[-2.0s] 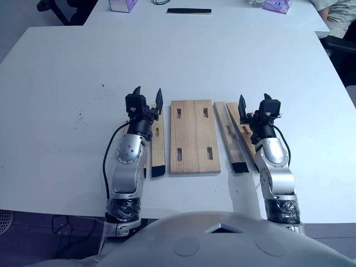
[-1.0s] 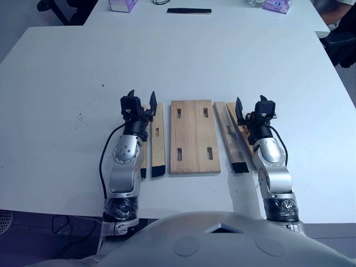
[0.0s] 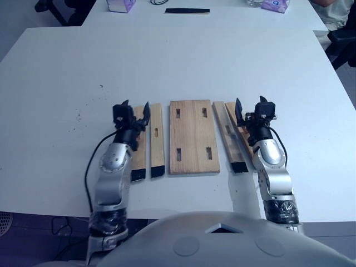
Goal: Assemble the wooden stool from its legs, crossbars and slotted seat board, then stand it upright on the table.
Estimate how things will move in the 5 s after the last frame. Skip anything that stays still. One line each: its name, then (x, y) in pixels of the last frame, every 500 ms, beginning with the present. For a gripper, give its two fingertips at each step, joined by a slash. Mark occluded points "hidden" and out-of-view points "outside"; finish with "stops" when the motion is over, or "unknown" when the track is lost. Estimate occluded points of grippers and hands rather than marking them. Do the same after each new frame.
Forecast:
short wooden crossbar: hidden (127, 140) (124, 139) (122, 138) (119, 118) (201, 78) (213, 93) (222, 99) (231, 104) (241, 111) (252, 119)
left gripper: (128, 100)/(148, 102) (112, 131)/(132, 134) (110, 142)/(128, 144) (116, 139)/(127, 140) (113, 121)/(124, 122) (187, 82)/(197, 95) (199, 96)/(208, 109) (207, 103)/(215, 117) (204, 103)/(212, 118) (195, 103)/(205, 117) (187, 103)/(198, 116)
right gripper: (237, 98)/(260, 96) (242, 107)/(265, 107) (244, 111)/(266, 112) (243, 111)/(266, 112) (255, 98)/(281, 100) (216, 100)/(224, 71) (214, 109)/(214, 80) (215, 111)/(212, 91) (223, 114)/(220, 100) (235, 119)/(232, 107) (247, 125)/(245, 114)

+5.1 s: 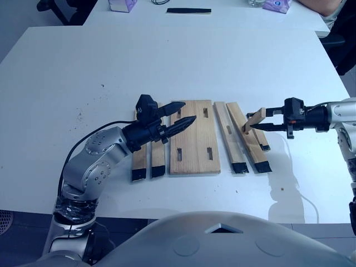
wooden leg with black tip: (248, 137) (249, 139) (250, 142) (248, 144) (247, 143) (247, 147) (244, 141) stops
short wooden crossbar: (254, 120) (255, 124) (257, 127) (255, 127) (255, 126) (261, 132) (254, 121) stops
left gripper: (185, 103)/(196, 116) (187, 105)/(198, 119) (189, 108)/(200, 121) (190, 110)/(200, 124) (192, 113)/(203, 127) (192, 113)/(202, 128) (192, 113)/(202, 128) (193, 112)/(204, 126) (195, 111)/(205, 125) (195, 112)/(205, 127) (195, 114)/(205, 128)
right gripper: (250, 126)/(247, 115) (251, 130)/(249, 119) (253, 133)/(252, 122) (251, 133)/(250, 123) (250, 132)/(250, 122) (252, 144)/(253, 131) (254, 118)/(256, 103) (247, 83)/(253, 66) (233, 42)/(241, 26) (235, 52)/(243, 37) (228, 115)/(232, 102)

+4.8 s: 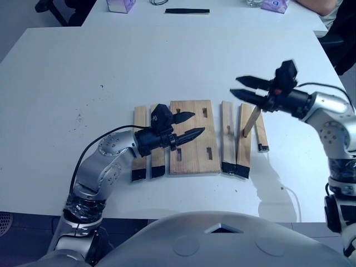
wooden leg with black tip: (244, 141) (244, 141) (252, 136) (252, 135) (255, 132) (257, 118) (258, 95) (252, 74) (220, 55) (194, 50) (181, 70)
short wooden crossbar: (252, 121) (252, 121) (258, 116) (258, 115) (272, 116) (283, 103) (286, 79) (281, 55) (247, 27) (223, 14) (214, 37)
short wooden crossbar with black ends: (261, 132) (261, 132) (263, 132) (263, 132) (265, 131) (266, 128) (266, 126) stops
left gripper: (195, 113)/(205, 129) (195, 114)/(205, 128) (195, 117)/(205, 131) (190, 121)/(201, 133) (187, 121)/(200, 132) (185, 113)/(198, 124) (181, 103)/(195, 111) (179, 89)/(195, 95) (190, 64)/(206, 66) (195, 50)/(213, 50) (190, 62)/(208, 66)
right gripper: (230, 90)/(236, 78) (225, 154)/(226, 138) (245, 157)/(245, 143) (250, 153)/(259, 145) (251, 152)/(266, 147) (253, 140)/(268, 136) (257, 121)/(272, 117) (256, 101)/(271, 97) (237, 85)/(249, 74) (222, 81)/(232, 66) (225, 92)/(233, 76)

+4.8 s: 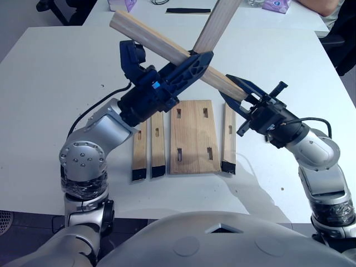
slotted wooden seat board: (194, 136) (194, 136) (194, 136) (194, 136) (195, 134) (196, 133) (196, 130) stops
wooden leg with black tip: (140, 142) (140, 142) (140, 142) (140, 142) (140, 142) (140, 142) (140, 142) (140, 142) (137, 143) (134, 140) (160, 111)
wooden leg with black tip: (186, 60) (173, 85) (160, 111) (150, 132) (156, 133) (162, 134) (161, 132) (158, 132) (158, 135) (159, 133) (159, 131)
short wooden crossbar: (216, 21) (209, 60) (202, 99) (197, 130) (199, 132) (201, 135) (199, 135) stops
left gripper: (194, 51)/(214, 52) (185, 79)/(199, 87) (177, 107)/(185, 121) (171, 130)/(175, 148) (175, 130)/(178, 148) (179, 131)/(181, 148) (168, 129)/(171, 147) (148, 136)/(156, 151) (131, 149)/(144, 158) (123, 147)/(136, 154) (138, 122)/(151, 132)
right gripper: (219, 91)/(226, 75) (235, 94)/(244, 79) (250, 97)/(262, 83) (261, 100)/(275, 87) (255, 102)/(268, 89) (249, 104)/(261, 91) (247, 106)/(259, 93) (251, 109)/(264, 97) (255, 112)/(269, 100) (256, 111)/(270, 100) (260, 93)/(274, 80)

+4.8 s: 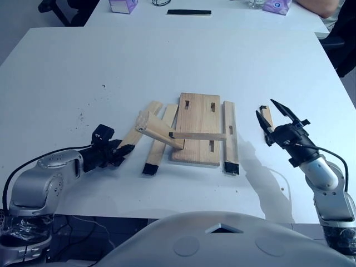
slotted wooden seat board: (197, 129) (197, 129) (197, 129) (197, 129) (197, 129) (197, 129) (197, 129) (198, 129) (196, 129) (192, 132) (191, 133)
wooden leg with black tip: (136, 133) (195, 78) (253, 22) (270, 45) (267, 57) (274, 80) (263, 113) (249, 131) (246, 131) (241, 133) (238, 133)
left gripper: (122, 141)/(135, 146) (161, 95)/(176, 110) (200, 49)/(217, 75) (205, 69)/(219, 97) (202, 78)/(212, 106) (153, 87)/(162, 107) (145, 119)/(151, 137) (159, 137)/(162, 156) (168, 133)/(172, 152) (174, 131)/(178, 150) (174, 132)/(179, 151)
right gripper: (256, 110)/(270, 99) (266, 68)/(278, 52) (275, 27)/(286, 6) (251, 61)/(248, 30) (249, 81)/(249, 55) (251, 98)/(253, 80) (244, 128)/(245, 115) (235, 145)/(236, 133) (232, 146)/(232, 133) (228, 148)/(228, 135) (225, 148)/(225, 135)

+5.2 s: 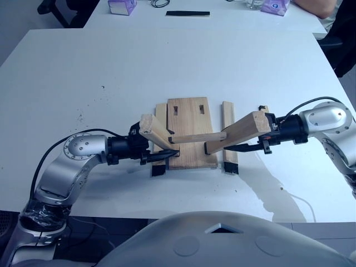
wooden leg with black tip: (236, 133) (234, 132) (231, 131) (229, 130) (230, 130) (229, 131) (228, 132) (228, 133) (227, 133) stops
wooden leg with black tip: (159, 135) (157, 134) (155, 133) (154, 133) (154, 134) (154, 137) (152, 141) (153, 139) (150, 141) (147, 144) (147, 144)
short wooden crossbar: (197, 138) (196, 136) (194, 135) (192, 134) (192, 135) (192, 136) (190, 139) (191, 139) (189, 140) stops
left gripper: (174, 133)/(179, 151) (172, 131)/(176, 149) (170, 128)/(172, 147) (168, 128)/(171, 148) (168, 130)/(172, 153) (167, 135)/(172, 158) (164, 142)/(169, 163) (166, 139)/(171, 162) (162, 144)/(167, 167) (147, 137)/(150, 161) (133, 113)/(132, 139)
right gripper: (224, 149)/(224, 135) (221, 147)/(221, 134) (218, 146)/(219, 133) (217, 145)/(217, 132) (217, 146)/(217, 133) (216, 147)/(217, 133) (215, 148)/(216, 135) (215, 149)/(215, 135) (213, 150)/(214, 136) stops

